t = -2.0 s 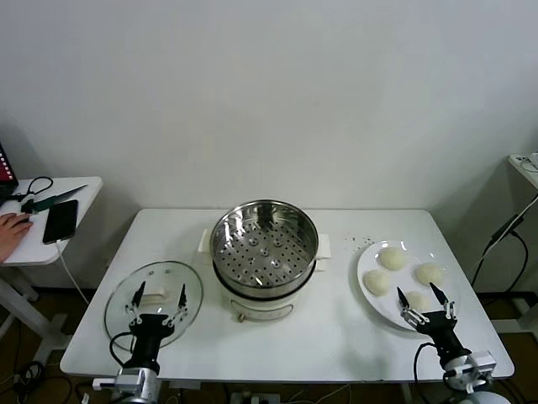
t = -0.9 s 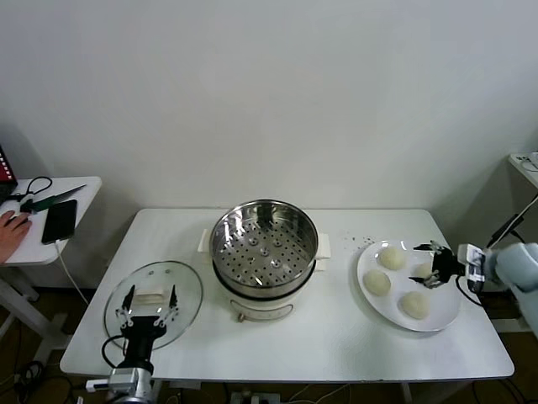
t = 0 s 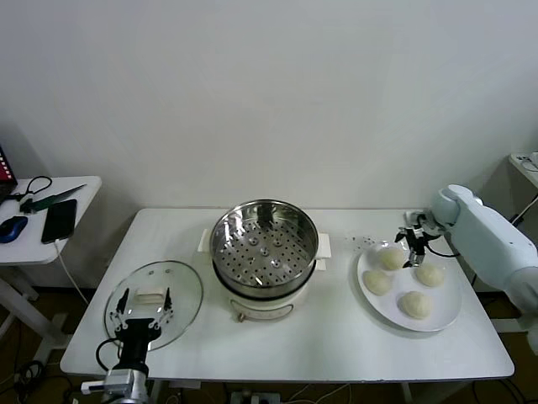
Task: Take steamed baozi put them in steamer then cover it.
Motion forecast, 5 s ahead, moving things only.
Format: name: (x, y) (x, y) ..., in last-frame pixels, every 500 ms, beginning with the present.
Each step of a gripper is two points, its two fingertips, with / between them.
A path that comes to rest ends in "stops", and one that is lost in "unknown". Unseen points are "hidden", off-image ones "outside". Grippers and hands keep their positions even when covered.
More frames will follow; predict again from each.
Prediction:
white baozi: (392, 258) (392, 258) (390, 258) (388, 242) (359, 208) (319, 196) (294, 213) (270, 229) stops
robot's left gripper: (128, 289)/(167, 288) (126, 291)/(166, 290) (125, 291)/(165, 290) (125, 293)/(165, 292) (127, 294)/(167, 293) (129, 297)/(169, 297) (127, 300)/(167, 299) stops
robot's right gripper: (396, 244)/(402, 270) (392, 247)/(400, 271) (391, 249)/(398, 270) (387, 231)/(397, 251) (341, 186)/(359, 203) (275, 195)/(300, 204) (255, 221)/(280, 223) (255, 229)/(281, 230) (255, 222)/(284, 224) (278, 194)/(307, 208) (353, 210)/(365, 240)

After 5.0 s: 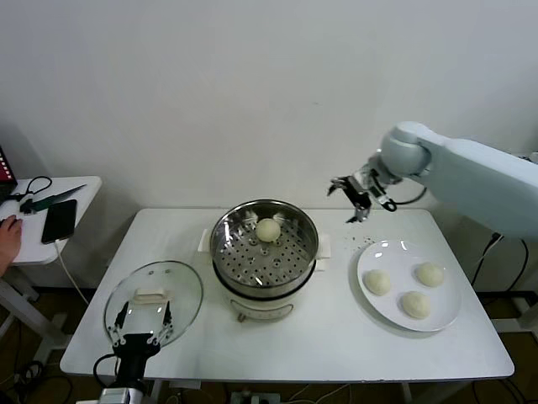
white baozi: (377, 282) (377, 282) (377, 282) (377, 276) (378, 269) (369, 257) (319, 224) (276, 215) (245, 242) (243, 249) (243, 250)
robot's left gripper: (128, 302)/(168, 301) (130, 301)/(170, 301) (130, 304)/(170, 304) (129, 305)/(169, 305) (128, 306)/(168, 306) (132, 306)/(171, 306) (141, 302)/(181, 304) (141, 299)/(180, 302) stops
robot's right gripper: (349, 207)/(362, 236) (380, 255)/(386, 284) (384, 268)/(389, 296) (376, 271)/(381, 297) (377, 272)/(381, 294) (370, 231)/(375, 254) (314, 196)/(319, 220) (260, 213)/(265, 236) (243, 237)/(249, 260) (241, 239)/(248, 265) (276, 214)/(286, 241)

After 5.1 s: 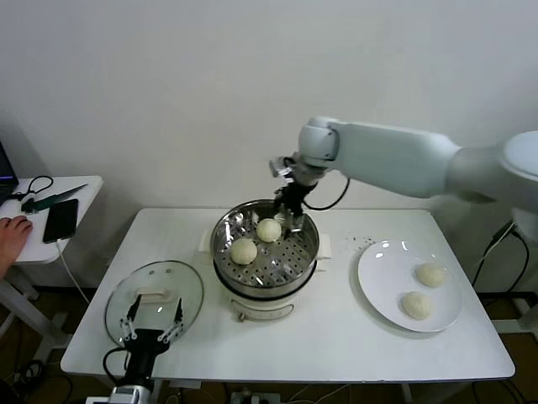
white baozi: (415, 305) (415, 305) (415, 305) (415, 304) (415, 303) (379, 279) (333, 250) (292, 233) (270, 263) (265, 272) (265, 273)
robot's left gripper: (141, 295)/(180, 298) (136, 297)/(176, 299) (134, 300)/(174, 302) (134, 302)/(174, 304) (134, 303)/(174, 305) (134, 305)/(174, 308) stops
robot's right gripper: (291, 213)/(301, 240) (365, 246)/(375, 275) (402, 281)/(412, 311) (411, 291)/(421, 320) (413, 294)/(422, 318) (391, 251)/(406, 273) (326, 207)/(350, 222) (270, 238)/(299, 243) (252, 269)/(281, 269) (247, 270)/(280, 269) (272, 227)/(305, 234)

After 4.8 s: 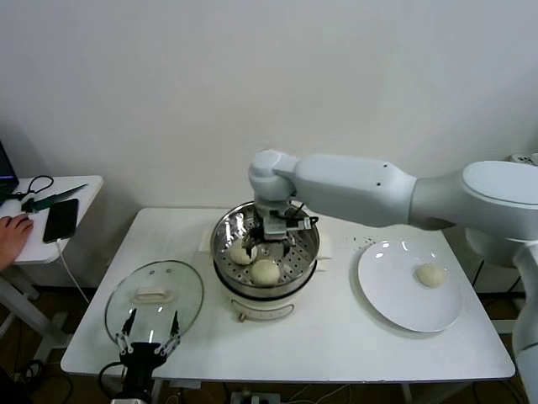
white baozi: (430, 274) (430, 274) (430, 274) (430, 274) (432, 274) (430, 274) (430, 268) (383, 209) (314, 203) (298, 233) (290, 247)
robot's left gripper: (136, 309)/(176, 311) (136, 308)/(176, 310) (135, 306)/(175, 308) (137, 309)/(177, 312) (137, 310)/(177, 312) (137, 312)/(176, 314) (139, 310)/(179, 312) (146, 308)/(185, 311) (151, 296)/(190, 300) (147, 292)/(186, 296) (146, 291)/(185, 294)
robot's right gripper: (255, 250)/(289, 251) (320, 204)/(347, 223) (393, 229)/(408, 256) (429, 253)/(440, 280) (434, 262)/(443, 289) (429, 265)/(438, 290) (429, 257)/(435, 278) (376, 198)/(379, 219) (315, 198)/(316, 221) (296, 229)/(299, 251) (293, 239)/(296, 262)

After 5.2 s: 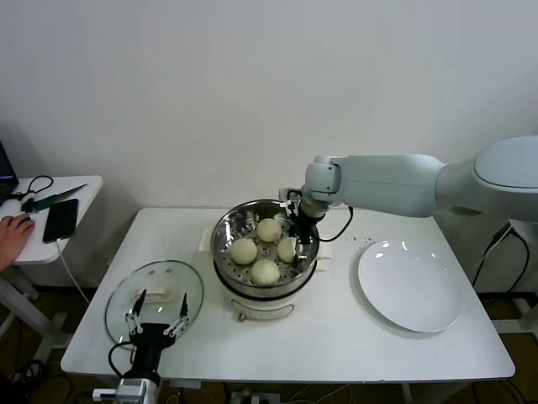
glass lid with white handle: (154, 306) (154, 306) (154, 306) (154, 306) (154, 306) (154, 306) (154, 306) (154, 306) (154, 304) (151, 301) (144, 296)
robot's left gripper: (146, 290)/(185, 294) (145, 291)/(184, 294) (140, 292)/(180, 295) (135, 291)/(176, 294) (128, 281)/(168, 290) (147, 274)/(166, 295) (155, 282)/(160, 304) (150, 273)/(153, 294) (151, 264)/(154, 284) (152, 269)/(154, 279) (149, 269)/(149, 271)
robot's right gripper: (294, 237)/(297, 264) (294, 223)/(298, 250) (293, 194)/(289, 223) (321, 182)/(303, 207) (360, 195)/(334, 211) (394, 228)/(366, 237) (407, 247)/(379, 254) (404, 254)/(376, 262) (401, 258)/(373, 266) stops

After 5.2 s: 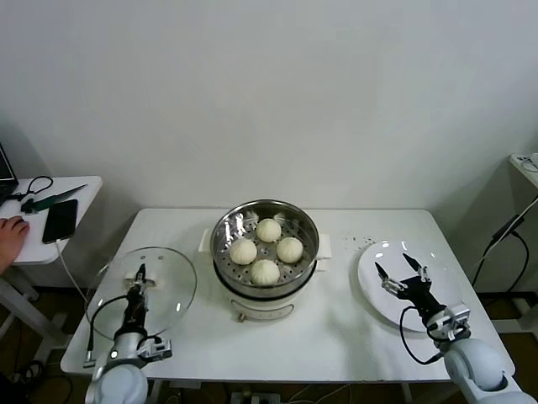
glass lid with white handle: (141, 294) (120, 281) (148, 254) (206, 240) (246, 238) (262, 240) stops
robot's left gripper: (143, 265)/(144, 267) (117, 252)/(118, 254) (139, 222)/(141, 224) (206, 205)/(207, 207) (245, 206)/(245, 209) (264, 208)/(264, 210) (265, 211)/(265, 213) (264, 212)/(265, 214) (266, 213)/(266, 215) (259, 209)/(261, 224) (244, 208)/(251, 233)

